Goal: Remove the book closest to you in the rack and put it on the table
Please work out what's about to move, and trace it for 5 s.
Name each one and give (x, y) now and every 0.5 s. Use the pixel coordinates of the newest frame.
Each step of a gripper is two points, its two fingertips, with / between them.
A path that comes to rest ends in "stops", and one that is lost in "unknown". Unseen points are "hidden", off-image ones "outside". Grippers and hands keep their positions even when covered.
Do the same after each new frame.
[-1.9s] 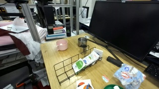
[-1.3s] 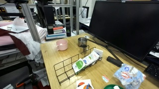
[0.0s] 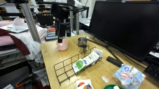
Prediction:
gripper: (60, 42)/(57, 35) (59, 41)/(57, 34) (64, 47)/(64, 38) (73, 47)/(77, 40) (74, 47)/(78, 40) (78, 50)/(83, 43) (82, 55)/(90, 50) (82, 57)/(90, 53) (81, 57)/(89, 53) (82, 56)/(90, 53) (81, 54)/(89, 52)

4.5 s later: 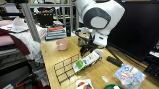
gripper: (82, 56)/(90, 53) (81, 54)/(89, 52) (81, 54)/(88, 53) (81, 55)/(88, 54) (81, 58)/(88, 57) (81, 59)/(88, 59) (78, 60)/(85, 61) (77, 61)/(83, 61) (76, 62)/(83, 62) stops

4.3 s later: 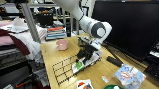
gripper: (76, 62)/(83, 63) (76, 62)/(83, 63) (76, 62)/(83, 63) (77, 62)/(84, 63) (77, 62)/(84, 63) (77, 63)/(84, 64) (77, 64)/(85, 65) (77, 65)/(84, 65) (76, 64)/(84, 66) (75, 64)/(83, 66) (74, 64)/(83, 66)

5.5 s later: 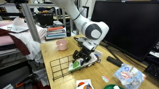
white book with green circle: (75, 66) (75, 66) (75, 66) (75, 65) (76, 65) (76, 65) (76, 66) (76, 66) (77, 65) (80, 62) (89, 59)
black wire rack: (74, 63) (74, 63) (75, 63) (77, 63) (77, 63) stops
white book with small print: (92, 58) (91, 58) (91, 56) (91, 55) stops
white book with red-blue circle: (97, 55) (97, 55) (95, 53) (96, 52) stops
gripper: (73, 63)/(80, 65) (73, 65)/(76, 66) (73, 64)/(74, 65) (74, 64)/(76, 65) (75, 65)/(76, 65) (76, 63)/(77, 63) (75, 64)/(77, 64) (76, 66)/(77, 66) (75, 64)/(77, 65) (77, 60)/(78, 60) (90, 59)/(92, 59)

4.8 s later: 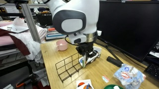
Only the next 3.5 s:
white book with green circle: (84, 60) (95, 58) (100, 60) (100, 63) (99, 65) (98, 65) stops
gripper: (84, 59)/(86, 59) (95, 57)/(97, 57) (99, 59)/(101, 60) (100, 62)/(101, 63) (98, 64)/(100, 65) (96, 64)/(98, 65) (94, 63)/(100, 65) (92, 61)/(103, 64)

